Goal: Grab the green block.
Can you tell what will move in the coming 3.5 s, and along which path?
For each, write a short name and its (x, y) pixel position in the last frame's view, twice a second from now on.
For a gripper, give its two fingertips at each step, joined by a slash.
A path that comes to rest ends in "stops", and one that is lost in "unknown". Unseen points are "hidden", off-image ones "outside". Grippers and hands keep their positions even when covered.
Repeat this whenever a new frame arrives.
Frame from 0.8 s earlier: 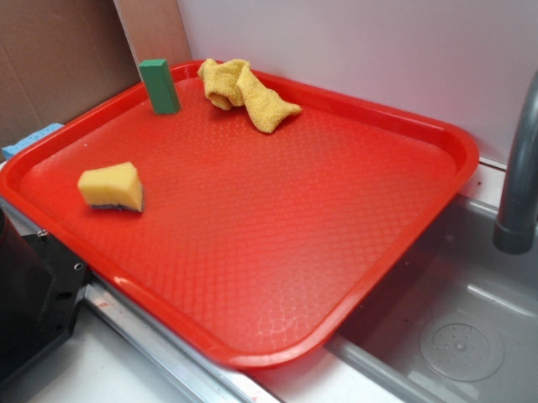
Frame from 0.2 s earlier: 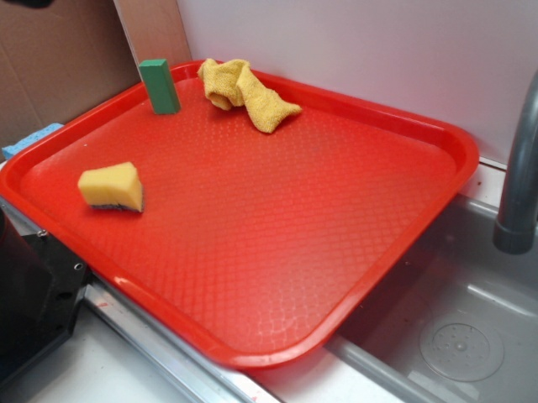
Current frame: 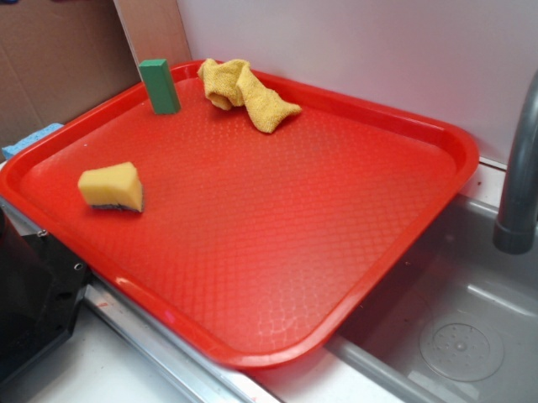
green block: (160, 86) (160, 86) (160, 86) (159, 86) (158, 86) (156, 86) (153, 64) (153, 32)
robot's right gripper: outside (67, 40)/(127, 24) (108, 60)/(163, 49) (140, 77)/(193, 72) (136, 79)/(187, 75) (142, 80)/(171, 77) (144, 59)/(174, 56) (144, 20)/(178, 17)

